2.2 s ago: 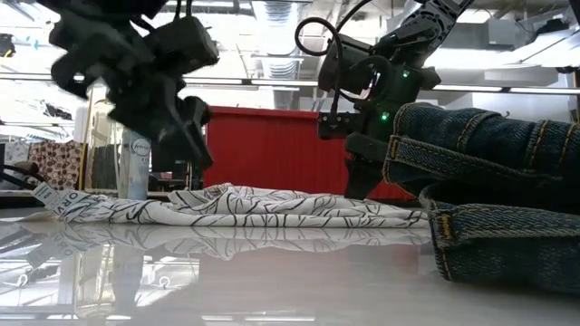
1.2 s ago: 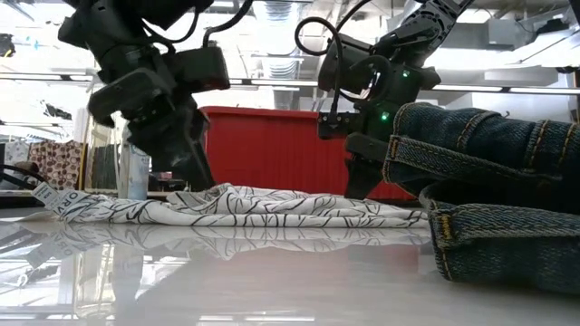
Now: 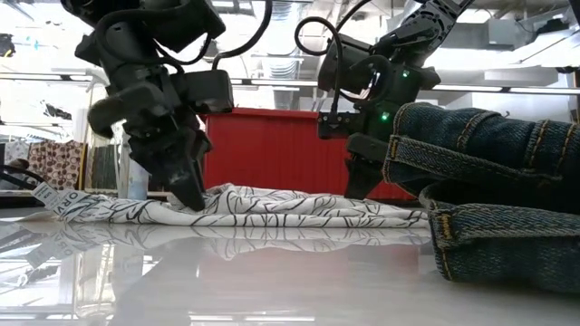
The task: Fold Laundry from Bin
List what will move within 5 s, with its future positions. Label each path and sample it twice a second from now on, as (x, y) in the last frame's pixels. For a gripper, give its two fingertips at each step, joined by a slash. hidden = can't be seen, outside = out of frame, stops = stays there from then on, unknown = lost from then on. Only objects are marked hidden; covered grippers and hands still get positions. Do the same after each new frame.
white garment with black leaf print: (245, 207) (242, 201) (237, 197) (238, 201) stops
robot's left gripper: (203, 205)/(200, 205) (201, 158)/(201, 158) (152, 158)/(152, 158) (151, 170)/(141, 162) (218, 137)/(220, 131) (238, 186)/(240, 187) (231, 186)/(232, 186) (268, 78)/(268, 78) outside outside outside
robot's right gripper: (340, 214)/(341, 214) (341, 214)/(341, 214) (343, 215)/(343, 215) (344, 215)/(344, 215) (343, 215)/(343, 215) (343, 215)/(343, 215) (343, 215)/(343, 215) (314, 181)/(315, 181) outside outside outside

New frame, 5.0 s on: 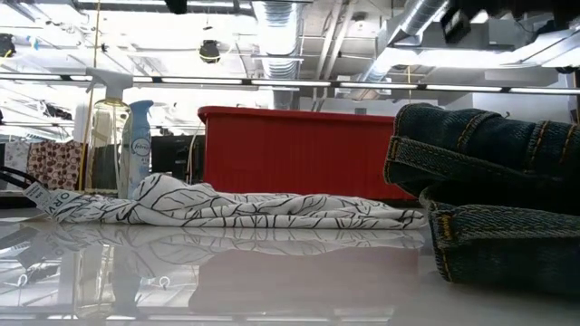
white garment with black leaf print: (238, 206) (238, 206) (238, 206) (239, 205) (245, 205) (291, 205) (320, 206) (329, 205) (340, 205) (357, 195) (359, 191)
robot's left gripper: outside (256, 27)/(256, 27) (261, 101)/(261, 84) (261, 165)/(264, 153) (261, 209)/(266, 200) (308, 145)/(313, 132) (308, 128)/(309, 128) (306, 167)/(306, 167) (323, 210)/(323, 210) (353, 200)/(353, 200) (290, 153)/(290, 153)
robot's right gripper: outside (405, 98)/(405, 102) (368, 157)/(382, 180) (353, 197)/(372, 218) (363, 223)/(364, 224) (403, 214)/(404, 214) (418, 201)/(419, 202) (418, 201)/(419, 202) (415, 197)/(416, 197) (375, 149)/(376, 150) (366, 139)/(367, 140)

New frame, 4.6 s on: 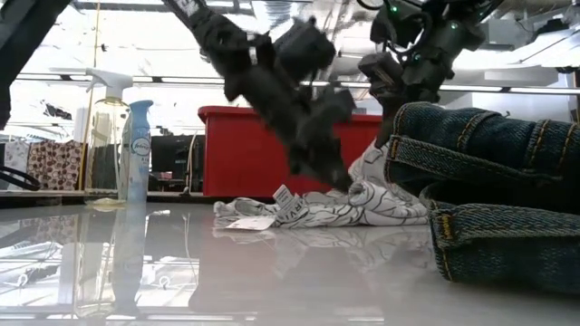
white garment with black leaf print: (359, 194) (359, 190) (358, 189) (357, 188) (364, 189) (371, 190) (369, 187) (361, 180) (350, 185) (340, 200) (338, 201)
robot's left gripper: (353, 186)/(353, 186) (284, 168)/(284, 168) (261, 210)/(261, 210) (275, 214)/(275, 214) (311, 205)/(311, 205) (353, 214)/(353, 214) (298, 140)/(298, 140) (238, 105)/(238, 105) (231, 78)/(231, 78) (234, 82)/(234, 82) (233, 85)/(233, 85)
robot's right gripper: (373, 146)/(374, 147) (366, 139)/(367, 140) (354, 139)/(355, 140) (343, 136)/(344, 136) (346, 138)/(347, 139) (363, 144)/(363, 144) (356, 124)/(357, 125) (342, 116)/(343, 117) (315, 145)/(316, 146) (288, 171)/(294, 178) (274, 141)/(284, 158)

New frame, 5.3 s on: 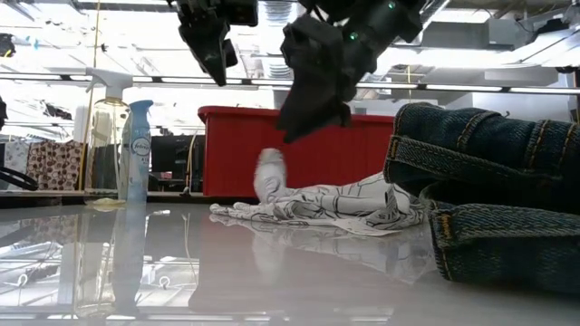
white garment with black leaf print: (336, 200) (333, 204) (333, 204) (334, 205) (335, 206) (333, 206) (323, 203) stops
robot's left gripper: (221, 80)/(221, 80) (265, 51)/(265, 51) (284, 116)/(284, 116) (298, 117)/(298, 117) (300, 174)/(300, 174) (286, 212)/(286, 212) (287, 193)/(287, 193) (281, 129)/(281, 129) (270, 121)/(276, 110) (246, 148)/(260, 131) (224, 177)/(238, 160)
robot's right gripper: (272, 129)/(281, 142) (329, 175)/(338, 178) (376, 188)/(384, 190) (370, 152)/(375, 154) (396, 191)/(397, 191) (391, 204)/(392, 204) (373, 205)/(373, 204) (368, 160)/(372, 161) (373, 166)/(396, 172) (378, 167)/(402, 182) (378, 174)/(401, 191)

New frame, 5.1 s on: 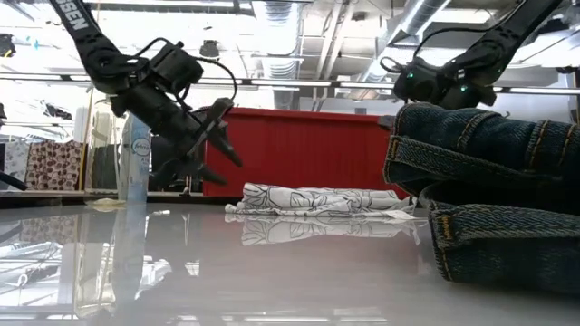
white garment with black leaf print: (323, 201) (323, 201) (323, 201) (323, 201) (323, 201) (323, 201) (324, 201) (339, 193) (377, 164) (422, 103) (467, 43)
robot's left gripper: (227, 178)/(241, 162) (242, 194)/(257, 178) (236, 200)/(252, 185) (234, 201)/(250, 186) (239, 194)/(256, 181) (262, 207)/(278, 192) (268, 203)/(275, 197) (294, 178)/(294, 178) (338, 117)/(338, 117) (374, 33)/(374, 33) outside
robot's right gripper: (377, 179)/(401, 196) (377, 191)/(401, 206) (375, 196)/(399, 211) (375, 196)/(398, 211) (375, 196)/(398, 210) (375, 196)/(398, 211) (371, 220)/(382, 228) (364, 182)/(365, 183) (393, 134)/(395, 136) (428, 69)/(430, 72) outside

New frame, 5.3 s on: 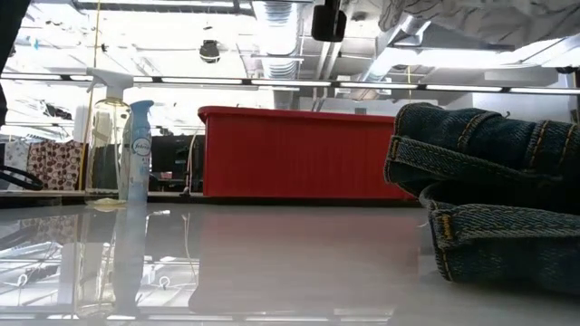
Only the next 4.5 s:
white garment with black leaf print: (494, 7) hidden hidden (557, 32) (560, 59) (562, 82) (561, 85) stops
robot's left gripper: outside outside outside outside (537, 39)/(541, 35) (505, 69)/(526, 44) (507, 10)/outside outside outside outside

